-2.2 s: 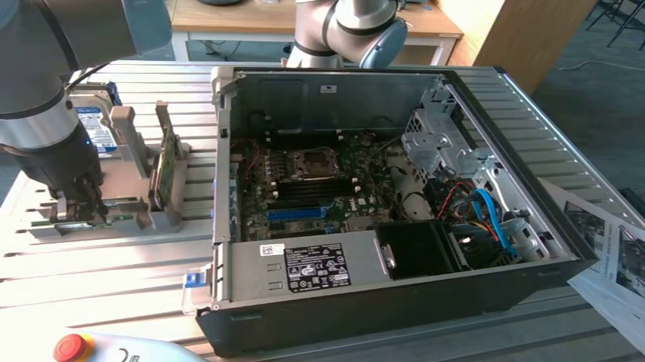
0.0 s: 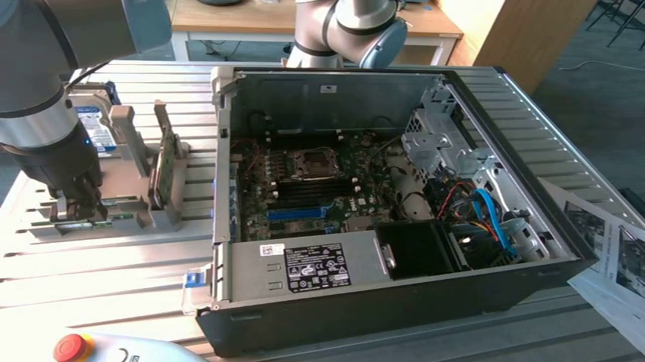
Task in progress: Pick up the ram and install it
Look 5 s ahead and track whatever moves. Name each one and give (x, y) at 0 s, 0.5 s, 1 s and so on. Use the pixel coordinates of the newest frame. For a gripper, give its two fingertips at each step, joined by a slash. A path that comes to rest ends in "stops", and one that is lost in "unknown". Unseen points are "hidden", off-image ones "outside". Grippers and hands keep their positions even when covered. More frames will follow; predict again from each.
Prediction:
green RAM stick: (84, 222) (83, 222) (83, 222) (82, 222) (81, 220) (79, 217) (77, 215) (75, 214) (73, 211) (70, 209) (68, 207)
gripper: (99, 218)/(99, 219) (99, 218)/(99, 219) (99, 218)/(99, 219) (99, 218)/(98, 219) (97, 215)/(97, 216) (96, 213)/(95, 214) (94, 211)/(94, 212) (93, 209)/(92, 210) (91, 206)/(91, 207) stops

